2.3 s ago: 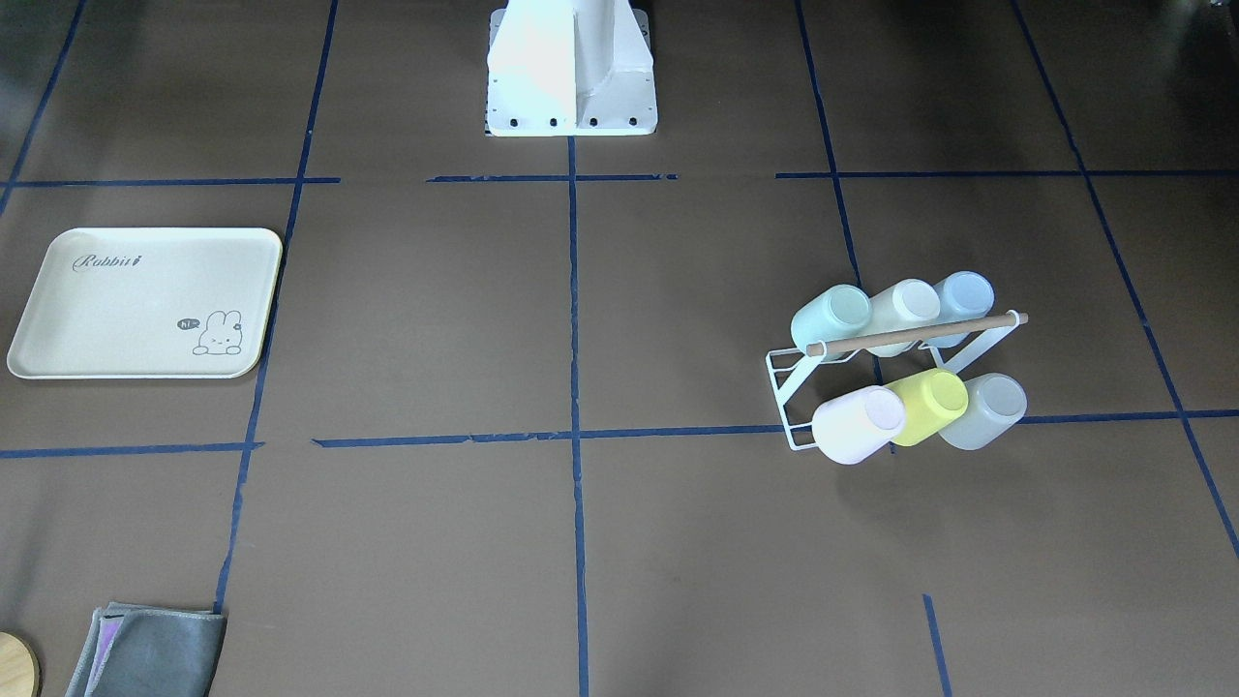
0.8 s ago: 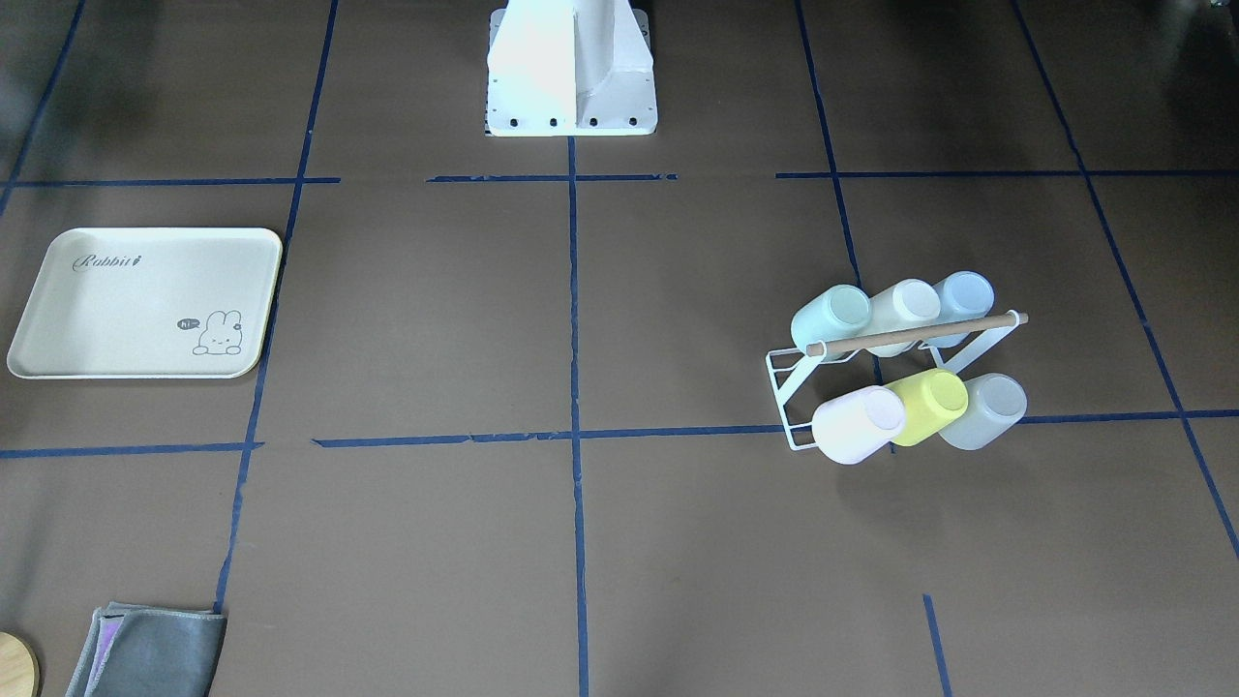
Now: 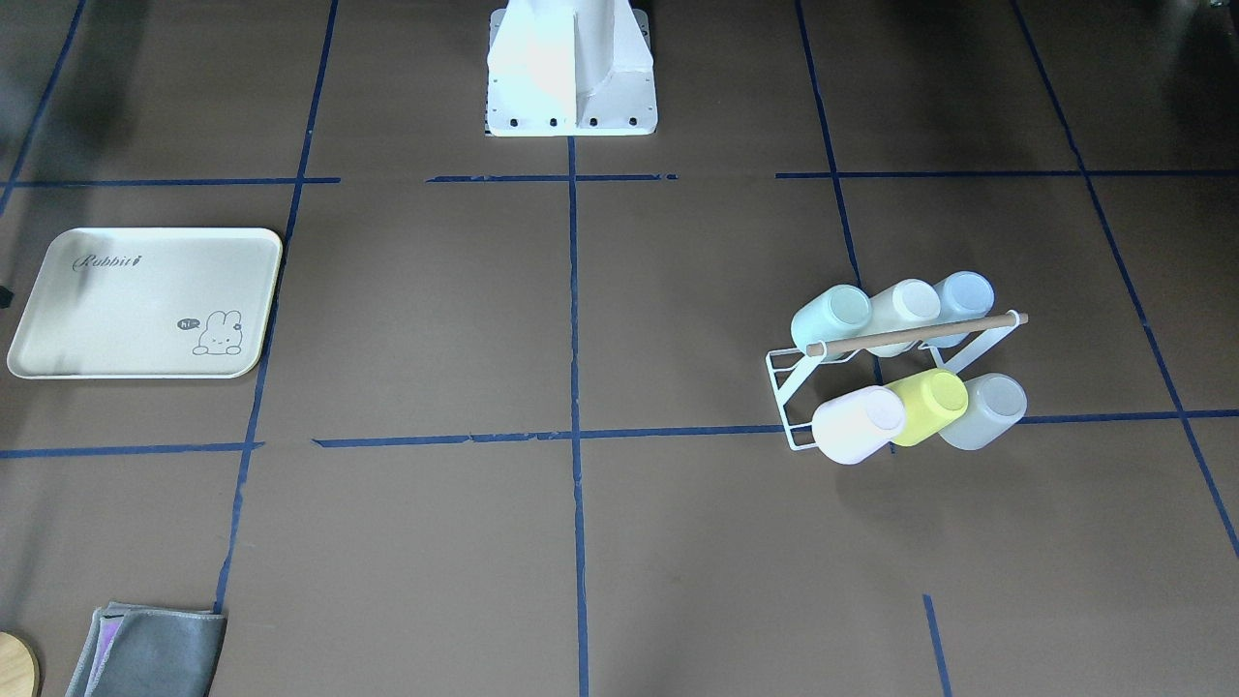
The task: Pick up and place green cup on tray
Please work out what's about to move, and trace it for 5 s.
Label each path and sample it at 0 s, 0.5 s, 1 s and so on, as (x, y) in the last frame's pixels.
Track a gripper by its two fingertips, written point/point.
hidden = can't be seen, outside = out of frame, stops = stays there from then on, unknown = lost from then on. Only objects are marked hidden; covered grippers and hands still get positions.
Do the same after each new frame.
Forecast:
white rabbit tray: (147, 302) (147, 302) (147, 302) (155, 298) (171, 289) (261, 295) (372, 307) (465, 312) (500, 299) (535, 285) (565, 273)
robot's right gripper: (21, 301)/outside (58, 295)/(8, 304) (59, 290)/(26, 295) (57, 290)/(40, 293) (59, 288)/(55, 289) (88, 300)/(85, 301) (190, 322)/(186, 322) (365, 295)/(362, 295) (447, 258)/(444, 258) (465, 250)/(461, 250) (461, 261)/(457, 262)

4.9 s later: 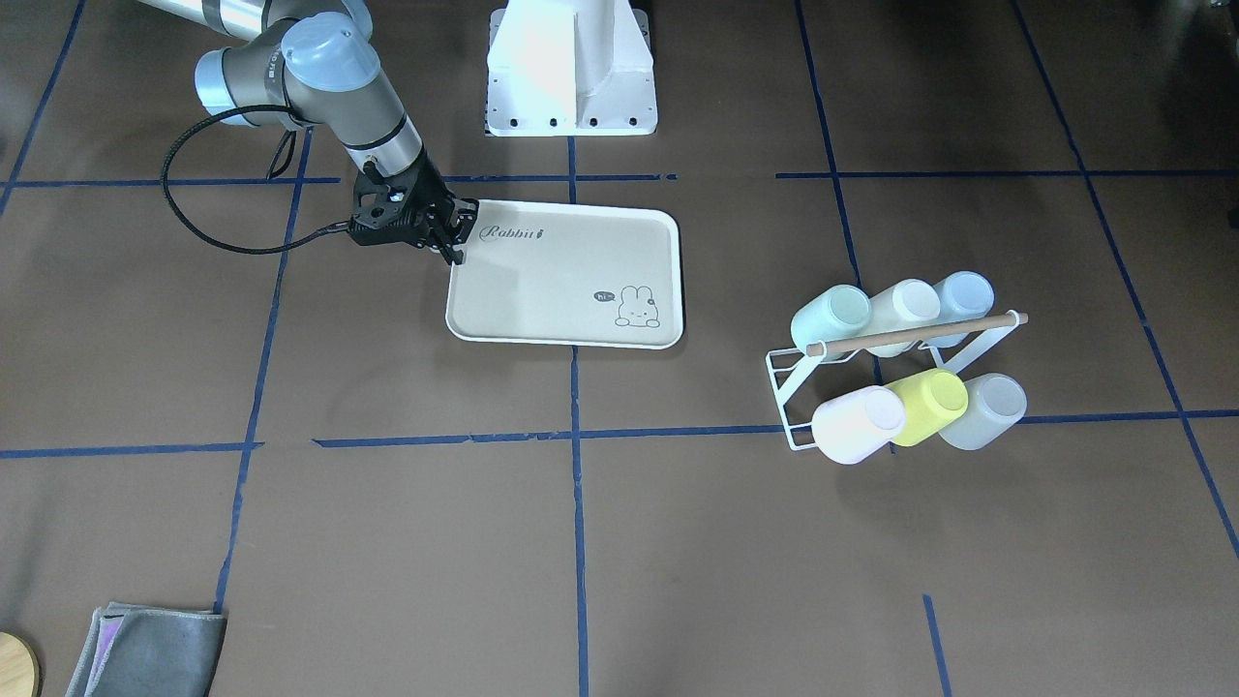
robot's left gripper: outside/(1235, 222) outside/(1236, 223) outside/(1235, 223) outside/(1222, 230) outside/(1221, 242) outside/(1236, 291) outside/(1183, 302) (1143, 378)/(1048, 322) (1056, 362)/(987, 304) (973, 327)/(929, 273) (891, 310)/(892, 261)
robot's right gripper: (461, 260)/(458, 260) (441, 279)/(398, 282) (272, 298)/(189, 312) (9, 264)/outside outside outside outside outside stops

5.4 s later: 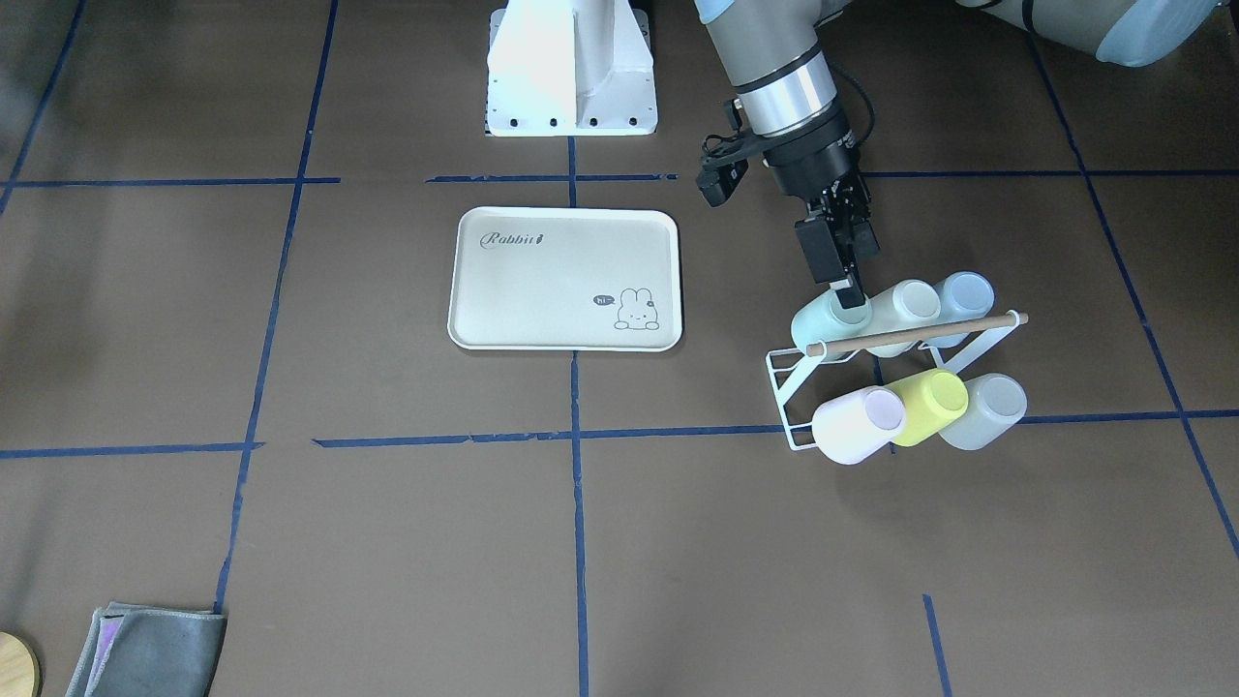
green cup: (831, 319) (831, 319) (831, 319) (831, 319) (831, 319) (831, 319) (832, 318) (835, 316) (844, 310) (855, 303) (866, 295)
robot's left gripper: (849, 304)/(866, 257) (828, 308)/(859, 261) (817, 302)/(855, 257) (818, 314)/(855, 269) (817, 329)/(854, 283) (818, 344)/(852, 298) (820, 349)/(852, 303) (822, 350)/(851, 305) (828, 346)/(848, 312) (832, 341)/(852, 307) (852, 329)/(873, 296)

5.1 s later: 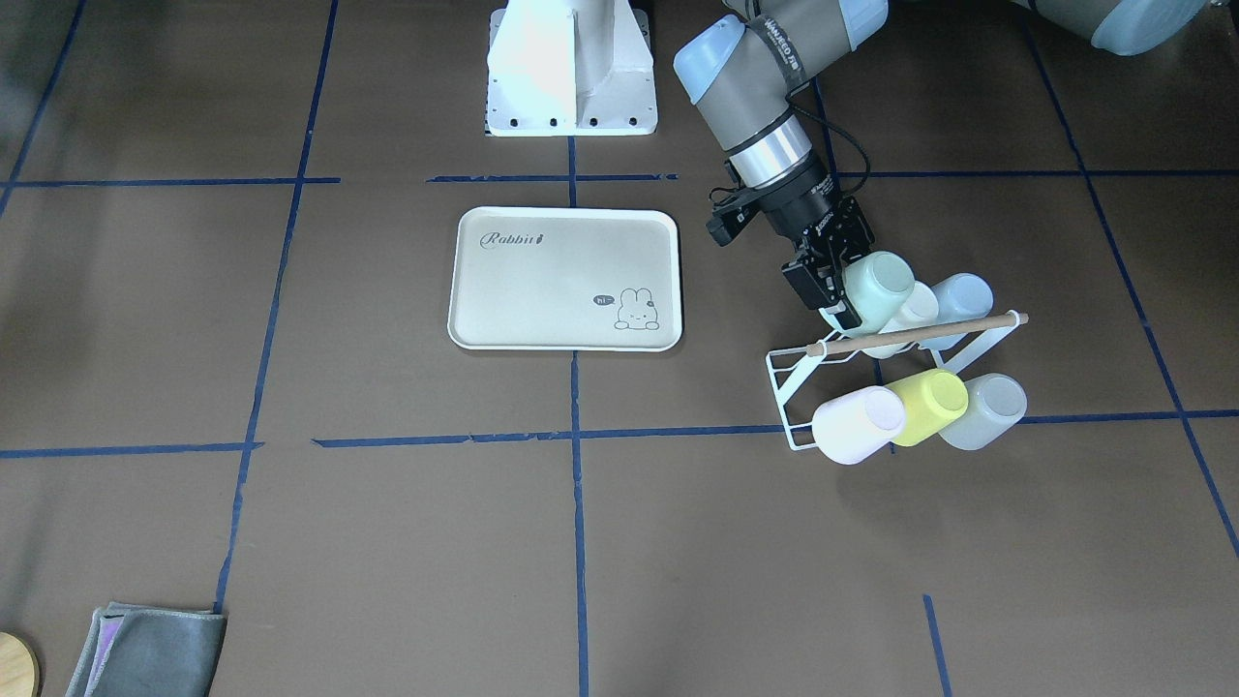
green cup: (867, 294) (888, 246) (860, 210) (795, 198) (712, 215) (630, 264) (613, 278) (594, 272) (574, 261) (578, 261) (584, 264)
robot's left gripper: (855, 327)/(876, 293) (874, 282)/(896, 250) (863, 237)/(858, 215) (798, 222)/(761, 204) (712, 237)/(665, 215) (645, 299)/(600, 271) (629, 312)/(588, 282) (597, 288)/(562, 259) (583, 285)/(547, 254) (587, 287)/(550, 254) (598, 289)/(560, 256)

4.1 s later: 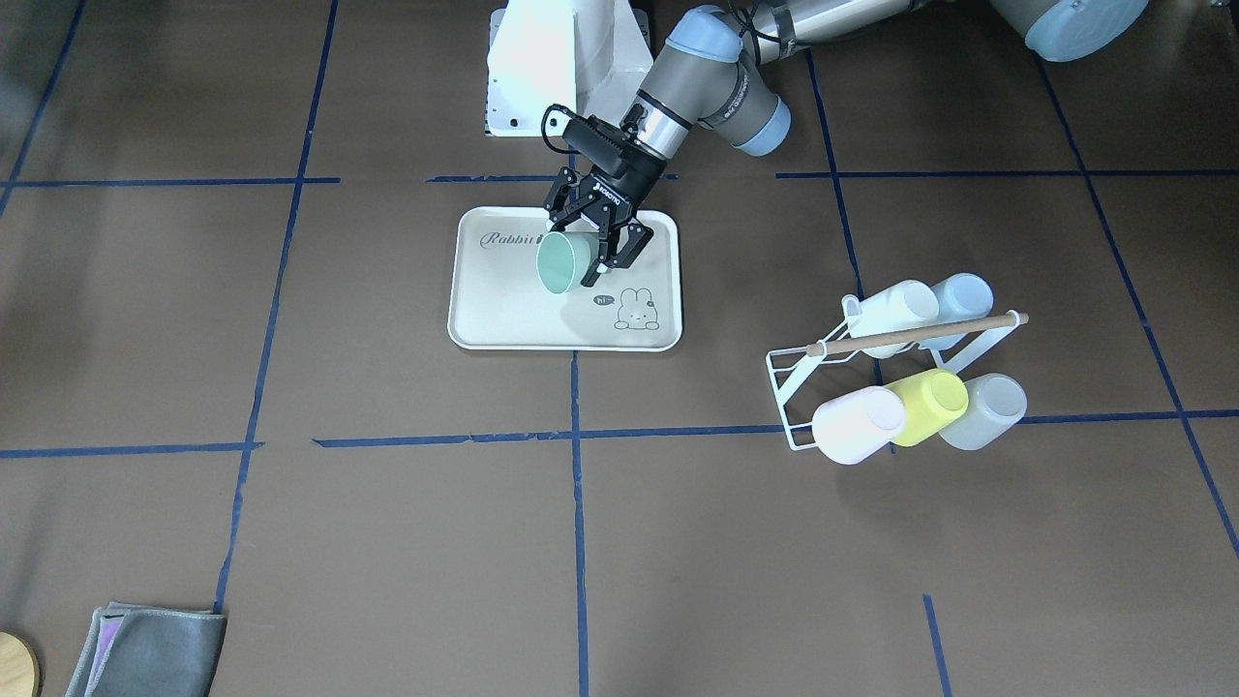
robot's left gripper: (584, 285)/(548, 254) (589, 287)/(551, 254) (599, 289)/(561, 256) (599, 287)/(560, 254) (599, 287)/(559, 253) (598, 286)/(558, 252) (594, 284)/(554, 249) (594, 282)/(553, 246) (580, 255)/(536, 212) (589, 235)/(543, 192) (699, 232)/(645, 188)

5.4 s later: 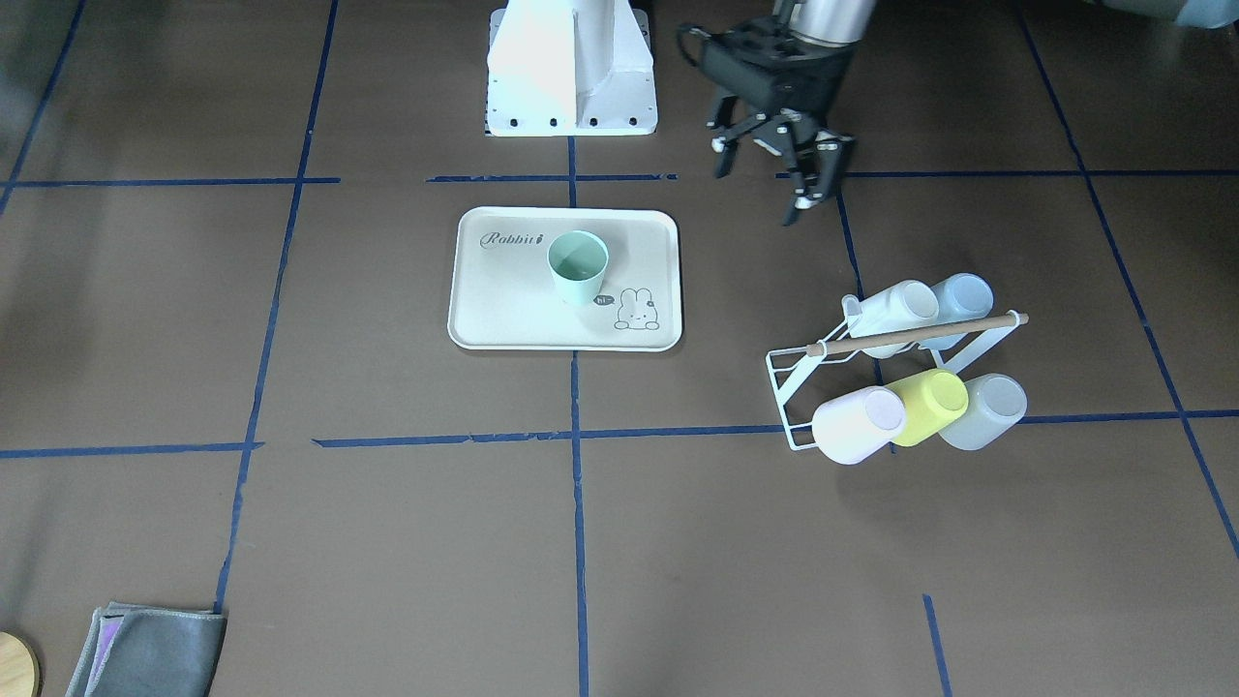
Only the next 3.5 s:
robot's left gripper: (838, 224)/(774, 180) (1105, 214)/(1011, 185) outside/(1178, 167) outside outside outside outside outside

